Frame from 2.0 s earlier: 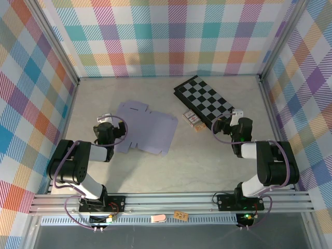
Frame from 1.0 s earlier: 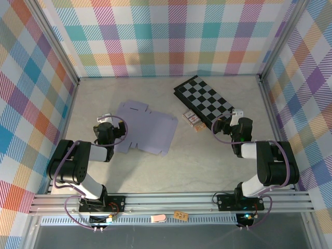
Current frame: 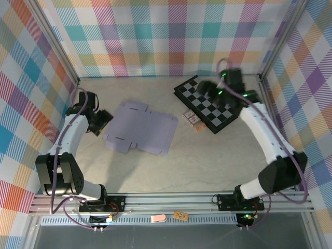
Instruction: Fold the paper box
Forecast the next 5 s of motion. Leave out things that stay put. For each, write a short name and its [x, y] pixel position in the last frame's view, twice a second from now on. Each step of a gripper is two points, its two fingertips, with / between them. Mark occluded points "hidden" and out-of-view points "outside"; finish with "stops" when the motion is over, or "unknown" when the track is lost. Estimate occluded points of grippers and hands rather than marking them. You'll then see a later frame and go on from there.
lavender paper box: [141, 129] [141, 129] [141, 129] [141, 129] [145, 129] [148, 130] [152, 131] [155, 132] [139, 112] [122, 92] [132, 85]
robot's left gripper: [101, 129]/[109, 120] [102, 138]/[108, 132] [100, 133]/[106, 126] [106, 125]/[111, 120] [111, 126]/[116, 120] [117, 129]/[120, 124] [123, 136]/[125, 134] [127, 133]/[127, 133] [118, 115]/[119, 115] [110, 92]/[110, 92] [123, 85]/[123, 85]
robot's right gripper: [199, 89]/[211, 97] [175, 128]/[186, 136] [169, 129]/[180, 136] [165, 128]/[175, 135] [164, 126]/[175, 132] [168, 122]/[179, 128] [171, 121]/[182, 127] [171, 121]/[182, 126] [167, 104]/[177, 111] [174, 93]/[180, 106] [158, 79]/[157, 95]

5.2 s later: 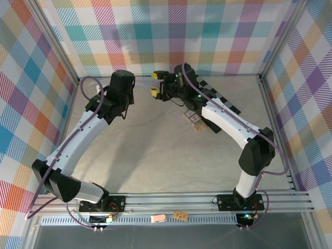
lavender paper box: [136, 82] [144, 76] [166, 80] [175, 79] [175, 76] [169, 73] [165, 99] [162, 132] stops
robot's left gripper: [126, 85]/[126, 85] [130, 81]/[134, 69] [122, 84]/[137, 85] [137, 88]/[150, 94] [149, 80]/[154, 83] [147, 89]/[148, 89] [137, 115]/[137, 115] [136, 126]/[136, 126] [138, 123]/[138, 123] stops
robot's right gripper: [153, 76]/[153, 89] [167, 74]/[167, 75] [202, 62]/[202, 63] [207, 66]/[207, 67] [206, 67]/[206, 67] [218, 48]/[215, 67] [202, 59]/[207, 76] [160, 92]/[169, 104] [153, 96]/[160, 106] [154, 98]/[157, 102] [155, 98]/[157, 102]

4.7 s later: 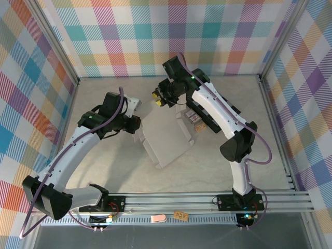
robot's left gripper: [139, 123]/[139, 123] [139, 123]/[139, 123] [140, 124]/[140, 124] [139, 124]/[140, 125] [138, 120]/[144, 122] [135, 110]/[140, 106] [142, 109]/[147, 104] [139, 111]/[144, 107] [143, 112]/[148, 107] [143, 114]/[148, 109] [147, 115]/[152, 110]
robot's right gripper: [154, 98]/[157, 102] [155, 99]/[157, 101] [156, 100]/[158, 103] [157, 102]/[159, 105] [159, 106]/[159, 106] [160, 105]/[160, 105] stops

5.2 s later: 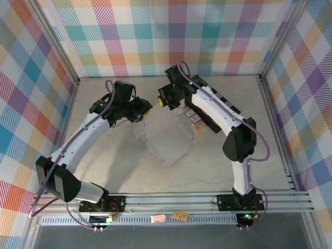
lavender paper box: [165, 130] [163, 128] [165, 114] [162, 109] [159, 105] [159, 104] [162, 109] [164, 114] [167, 119] [164, 122] [167, 128]
robot's left gripper: [148, 112]/[151, 109] [148, 105]/[152, 99] [117, 92]/[118, 89] [137, 110]/[137, 107] [133, 99]/[134, 94] [141, 104]/[143, 100] [146, 111]/[150, 108] [142, 117]/[148, 115] [143, 119]/[149, 118] [136, 124]/[145, 123] [121, 130]/[128, 127]
robot's right gripper: [160, 102]/[160, 102] [162, 100]/[162, 100] [175, 85]/[175, 85] [181, 79]/[181, 80] [180, 80]/[180, 81] [180, 80]/[180, 80] [180, 83]/[180, 83] [176, 90]/[176, 90] [174, 92]/[174, 93] [172, 95]/[172, 95] [160, 100]/[160, 100]

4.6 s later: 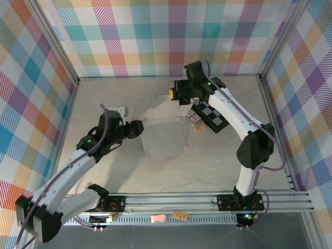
lavender paper box: [163, 122] [168, 129] [168, 132] [166, 129] [167, 129] [167, 129] [167, 129] [168, 129] [170, 129] [169, 127] [168, 126]
robot's left gripper: [133, 126]/[142, 124] [119, 130]/[126, 125] [125, 135]/[128, 133] [135, 135]/[139, 134] [139, 132]/[146, 132] [140, 131]/[147, 131] [136, 136]/[144, 137] [140, 139]/[148, 140] [143, 137]/[151, 138] [144, 135]/[153, 137] [144, 133]/[154, 135]
robot's right gripper: [170, 96]/[170, 96] [159, 102]/[159, 102] [157, 106]/[157, 107] [155, 103]/[155, 103] [154, 104]/[155, 104] [154, 104]/[154, 105] [152, 109]/[152, 109] [152, 113]/[152, 113] [152, 111]/[152, 111] [152, 109]/[152, 109] [153, 108]/[153, 108]

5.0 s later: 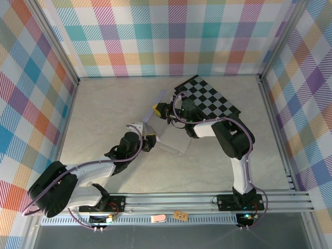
robot's left gripper: [144, 133]/[154, 135] [145, 130]/[154, 131] [145, 131]/[154, 132] [142, 134]/[153, 136] [125, 132]/[138, 129] [124, 135]/[136, 132] [125, 143]/[135, 140] [131, 144]/[138, 143] [138, 141]/[147, 141] [141, 139]/[151, 139] [143, 134]/[154, 135]
robot's right gripper: [153, 108]/[153, 108] [153, 108]/[153, 108] [155, 111]/[155, 111] [154, 111]/[154, 111] [147, 104]/[147, 104] [150, 112]/[150, 112] [153, 114]/[153, 114] [151, 113]/[151, 113] [150, 112]/[150, 112] [151, 112]/[151, 112] [154, 112]/[154, 112]

